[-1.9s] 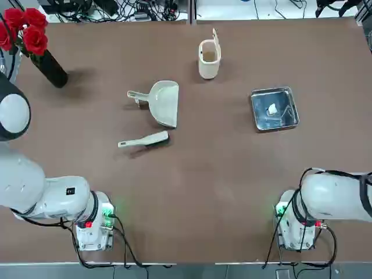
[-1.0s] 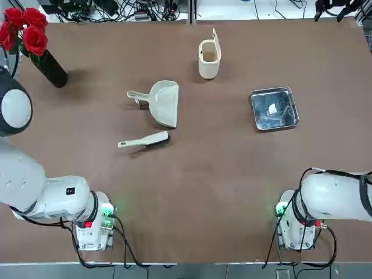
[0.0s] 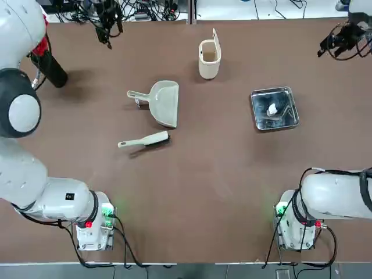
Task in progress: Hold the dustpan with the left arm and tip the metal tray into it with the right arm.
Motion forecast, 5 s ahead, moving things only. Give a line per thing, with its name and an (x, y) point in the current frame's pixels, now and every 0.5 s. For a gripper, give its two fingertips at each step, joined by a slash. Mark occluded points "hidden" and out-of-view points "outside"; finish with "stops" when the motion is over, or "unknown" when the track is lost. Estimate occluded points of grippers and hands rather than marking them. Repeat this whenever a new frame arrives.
left gripper: (110, 49)/(121, 33) (123, 69)/(128, 52) (131, 83)/(134, 66) (133, 90)/(136, 75) (135, 98)/(137, 84) (137, 104)/(138, 92) (137, 104)/(139, 93) (138, 104)/(139, 94) (138, 103)/(138, 95) (138, 102)/(138, 96) (138, 100)/(138, 94)
right gripper: (319, 56)/(335, 57) (308, 73)/(322, 73) (301, 90)/(313, 90) (296, 93)/(306, 94) (291, 97)/(299, 99) (287, 100)/(293, 102) (288, 100)/(293, 102) (289, 99)/(292, 101) (289, 98)/(292, 100) stops

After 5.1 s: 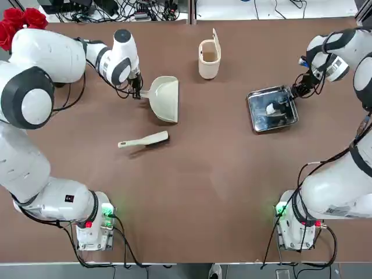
cream plastic dustpan: (162, 98) (164, 96) (179, 96) (199, 98) (213, 101) (217, 100) stops
rectangular metal tray: (273, 109) (274, 100) (276, 89) (271, 77) (260, 74) (250, 78) (244, 79) (241, 79) (240, 83) (238, 80) (241, 74)
crumpled white paper: (270, 109) (271, 101) (273, 90) (268, 79) (254, 76) (236, 79) (223, 79) (221, 79) (222, 84) (221, 80) (226, 77)
left gripper: (138, 99)/(138, 93) (140, 96)/(141, 91) (154, 96)/(155, 90) (174, 99)/(175, 93) (188, 103)/(188, 97) (192, 103)/(192, 96) stops
right gripper: (288, 96)/(291, 97) (291, 90)/(293, 91) (294, 78)/(296, 79) (291, 66)/(294, 67) (281, 61)/(284, 62) (271, 62)/(274, 63) (263, 61)/(266, 63) (257, 60)/(259, 62) (253, 62)/(255, 63) (250, 59)/(252, 60) (251, 53)/(253, 54)

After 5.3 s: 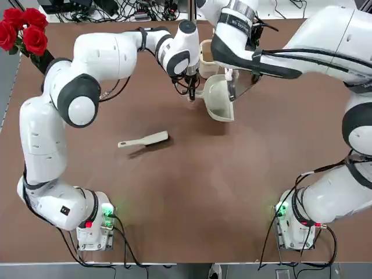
cream plastic dustpan: (217, 98) (217, 98) (217, 98) (216, 97) (214, 97) (211, 96) (204, 93) (192, 86) (181, 77) (179, 62) (177, 53)
rectangular metal tray: (242, 71) (240, 68) (239, 64) (239, 63) (246, 49) (254, 35) (268, 29) (282, 46) (285, 74) (280, 91) (277, 105)
crumpled white paper: (228, 74) (225, 86) (212, 106) (212, 105) (210, 105) (207, 104) (200, 101) (188, 94) (176, 86) (173, 71) (171, 61)
left gripper: (192, 101)/(192, 94) (192, 101)/(192, 94) (192, 101)/(192, 94) (192, 100)/(192, 94) (191, 99)/(191, 92) (188, 97)/(188, 91) (180, 93)/(180, 87) (167, 87)/(167, 80) (155, 78)/(155, 71) (152, 62)/(152, 55) (150, 53)/(150, 46)
right gripper: (252, 50)/(254, 51) (249, 47)/(251, 48) (247, 42)/(249, 44) (249, 41)/(251, 42) (260, 25)/(263, 26) (274, 11)/(277, 12) (295, 11)/(298, 12) (307, 33)/(310, 35) (307, 65)/(309, 67) (299, 84)/(301, 85) (292, 99)/(295, 101)

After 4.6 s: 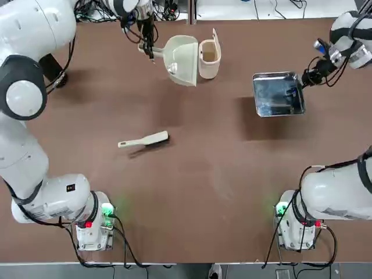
cream plastic dustpan: (178, 59) (176, 51) (179, 46) (182, 42) (183, 31) (185, 18) (186, 8) (191, 15) (191, 20) stops
rectangular metal tray: (278, 94) (276, 108) (274, 109) (272, 110) stops
crumpled white paper: (173, 68) (170, 59) (174, 55) (177, 50) (178, 40) (181, 28) (183, 18) (188, 26) (187, 31) (188, 32) (191, 34)
left gripper: (151, 58)/(151, 52) (149, 51)/(149, 45) (152, 47)/(152, 41) (155, 43)/(155, 37) (156, 35)/(156, 29) (159, 23)/(159, 17) (162, 13)/(161, 7) (169, 16)/(168, 10) (170, 17)/(169, 12) (171, 15)/(170, 9) (173, 12)/(172, 6)
right gripper: (298, 88)/(300, 89) (291, 102)/(294, 103) (290, 103)/(293, 104) (289, 104)/(292, 105) (287, 101)/(293, 105) (293, 87)/(302, 92) (299, 69)/(311, 76) (306, 46)/(323, 49) (313, 18)/(335, 15) (316, 12)/(339, 8) (317, 12)/(340, 8)

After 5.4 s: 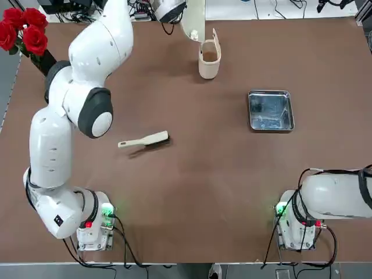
cream plastic dustpan: (192, 17) (193, 17) (196, 18) (197, 21) stops
crumpled white paper: (194, 35) (195, 35) (198, 38) (201, 42) (201, 43) (200, 42) (200, 42) (201, 42) (201, 43) (201, 46) hidden
left gripper: (174, 9)/(173, 4) (176, 8)/(175, 2) (180, 7)/(179, 2) (182, 8)/(182, 2) (184, 8)/(183, 3) (185, 7)/(184, 2) (186, 7)/(186, 2) (188, 7)/(188, 2) stops
right gripper: (319, 12)/(342, 9) (319, 12)/(342, 8) (319, 11)/(342, 8) (319, 11)/(342, 7) (317, 11)/(340, 8) (314, 11)/(337, 9) (312, 12)/(334, 10) stops

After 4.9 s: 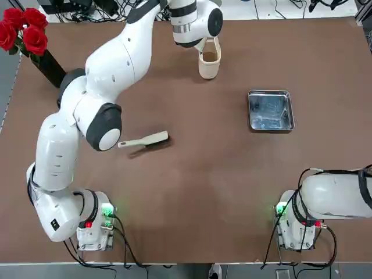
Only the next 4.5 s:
cream plastic dustpan: (200, 23) (195, 16) (176, 10) (168, 32) (162, 58) (157, 84) (154, 98) stops
left gripper: (192, 9)/(192, 3) (181, 6)/(181, 1) (151, 9)/(151, 3) (142, 35)/(142, 29) (136, 62)/(137, 55) (132, 89)/(132, 82) (130, 100)/(130, 93) stops

